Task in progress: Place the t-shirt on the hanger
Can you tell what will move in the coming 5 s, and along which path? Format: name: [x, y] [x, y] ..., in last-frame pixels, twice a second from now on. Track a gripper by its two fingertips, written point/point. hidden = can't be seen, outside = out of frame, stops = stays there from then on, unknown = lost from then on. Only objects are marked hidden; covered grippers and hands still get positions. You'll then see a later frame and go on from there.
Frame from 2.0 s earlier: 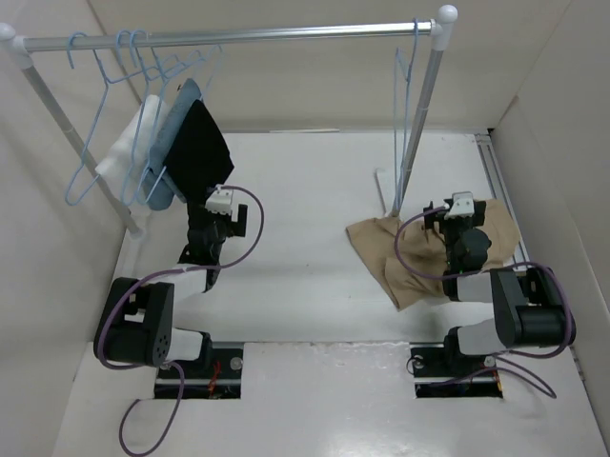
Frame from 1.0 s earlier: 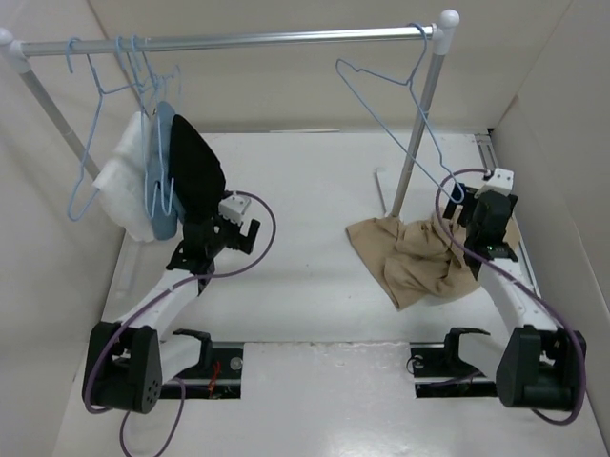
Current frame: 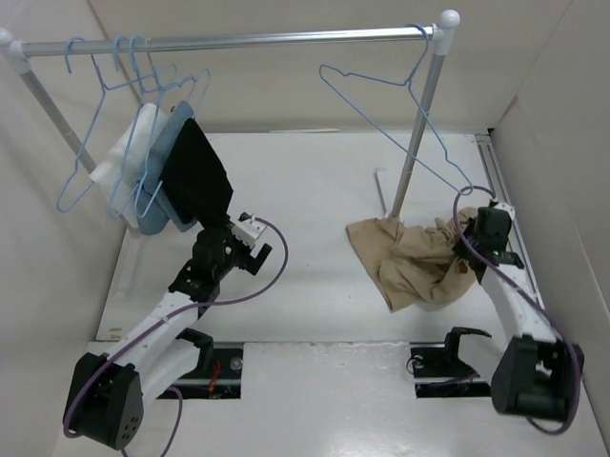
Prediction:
tan t-shirt: [419, 259] [411, 253] [398, 255] [401, 256] [401, 257] [326, 237] [314, 238] [309, 235] stops
light blue wire hanger: [402, 113] [403, 114] [400, 116] [400, 116] [400, 116] [395, 119] [396, 119] [392, 116] stops
robot's left gripper: [235, 228]/[264, 249] [263, 241]/[279, 272] [314, 238]/[320, 276] [380, 236]/[384, 273] [387, 249]/[387, 252] [287, 193]/[288, 196] [304, 195]/[304, 198] [259, 177]/[278, 206] [273, 204]/[292, 235] [272, 209]/[292, 239] [271, 211]/[290, 242]
robot's right gripper: [460, 245]/[461, 245] [430, 241]/[432, 241] [411, 249]/[412, 249] [414, 244]/[415, 243] [402, 250]/[421, 241] [405, 247]/[429, 237] [410, 236]/[438, 226] [428, 198]/[462, 182] [378, 137]/[405, 101] [377, 97]/[409, 86] [370, 101]/[391, 97]

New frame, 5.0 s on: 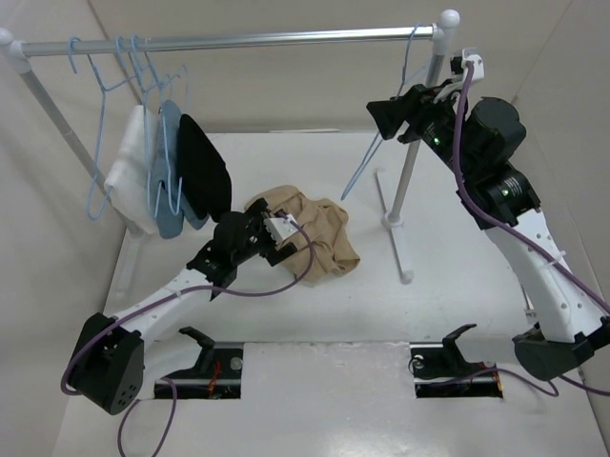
tan t-shirt: [307, 233] [307, 233] [307, 233] [307, 233] [307, 233] [285, 257] [276, 272] [275, 274] [274, 274] [274, 276] [273, 262]
light blue wire hanger: [389, 116] [389, 86] [353, 86] [342, 168] [363, 185] [377, 184] [379, 196] [377, 206] [376, 208] [376, 211] [363, 245]
robot's left gripper: [271, 211]/[290, 242] [271, 211]/[290, 241] [264, 209]/[288, 236] [265, 200]/[289, 226] [296, 227]/[303, 255] [266, 275]/[265, 277] [265, 231]/[270, 263] [271, 185]/[295, 197] [268, 206]/[285, 220] [269, 218]/[270, 219] [291, 180]/[292, 182]
robot's right gripper: [370, 101]/[391, 97] [373, 95]/[373, 95] [344, 110]/[344, 110] [343, 185]/[343, 185] [357, 197]/[357, 197] [372, 194]/[372, 194] [374, 206]/[374, 206] [370, 217]/[370, 217] [369, 218]/[369, 218] [371, 225]/[371, 225] [366, 262]/[366, 262]

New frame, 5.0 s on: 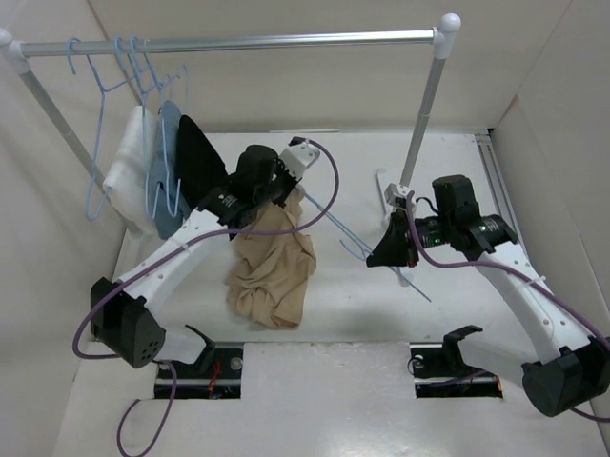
tan t-shirt: [273, 262] [274, 261] [274, 260] [276, 258] [276, 252] [279, 249] [279, 243] [279, 251] [278, 257] [276, 268] [276, 268]
light blue wire hanger: [362, 246] [357, 254] [355, 248] [354, 240] [351, 221] [336, 213] [335, 210] [335, 212] [328, 208] [313, 260] [314, 260]
robot's left gripper: [291, 180]/[293, 182] [291, 175]/[293, 176] [298, 177]/[300, 179] [305, 169]/[307, 171] [301, 161]/[303, 163] [312, 170]/[314, 172] [278, 166]/[298, 195] [289, 170]/[296, 205] [285, 191]/[286, 203] [275, 220]/[274, 231] [275, 218]/[274, 229]
robot's right gripper: [366, 262]/[366, 262] [361, 274]/[361, 274] [356, 266]/[356, 266] [352, 259]/[352, 259] [341, 222]/[341, 222] [329, 204]/[329, 204] [331, 206]/[331, 206] [331, 211]/[331, 211] [332, 213]/[333, 202] [342, 190]/[357, 164] [319, 230]/[329, 218]

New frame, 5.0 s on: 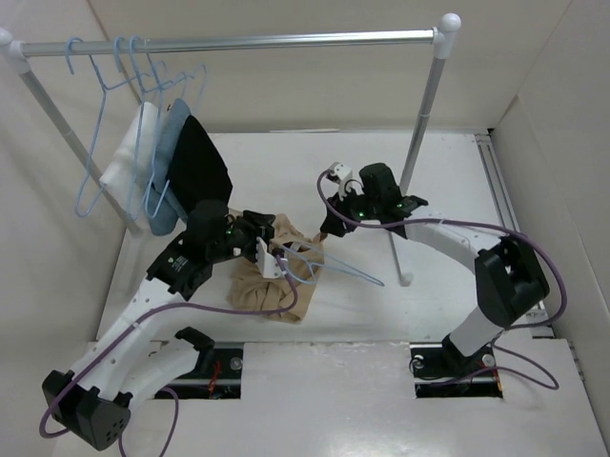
tan t-shirt: [276, 268] [276, 268] [276, 268] [281, 266] [300, 261] [307, 262] [307, 261] [319, 254] [324, 250] [328, 251] [340, 256]
light blue wire hanger: [315, 260] [315, 257] [317, 248] [321, 241] [322, 231] [328, 222] [324, 221] [335, 215] [338, 208] [339, 208] [355, 209]
robot's left gripper: [275, 218]/[274, 229] [274, 215]/[274, 226] [271, 210]/[272, 221] [272, 208]/[274, 219] [264, 199]/[268, 210] [271, 192]/[276, 203] [276, 195]/[280, 206] [292, 194]/[296, 205] [298, 189]/[303, 199] stops
robot's right gripper: [320, 229]/[327, 220] [319, 232]/[326, 223] [318, 236]/[325, 226] [330, 230]/[330, 230] [383, 238]/[383, 238] [397, 248]/[397, 248] [385, 240]/[385, 240] [360, 223]/[374, 206] [349, 217]/[364, 193] [352, 212]/[352, 212] [367, 215]/[367, 215]

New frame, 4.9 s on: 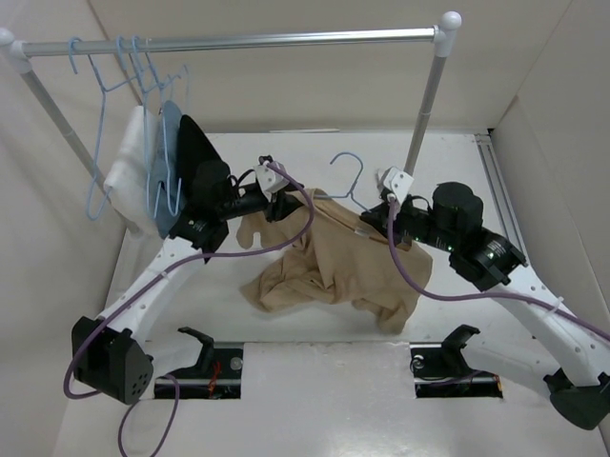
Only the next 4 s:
tan t-shirt: [337, 257] [355, 251] [375, 229] [393, 180] [392, 172] [387, 175] [382, 178] [377, 179] [375, 179]
light blue wire hanger: [350, 210] [379, 204] [393, 162] [423, 101] [417, 92] [403, 98] [390, 103] stops
robot's left gripper: [301, 186]/[306, 196] [269, 165]/[284, 187] [263, 155]/[287, 187] [262, 167]/[287, 199] [261, 171]/[286, 202] [261, 175]/[286, 205] [259, 183]/[285, 211] [252, 219]/[278, 241] [246, 228]/[273, 247]
robot's right gripper: [363, 214]/[363, 214] [395, 211]/[395, 211] [411, 168]/[411, 168] [436, 119]/[436, 119] [415, 101]/[415, 101] [381, 133]/[420, 108] [476, 137]/[533, 126] [467, 207]/[512, 216] [472, 225]/[511, 242]

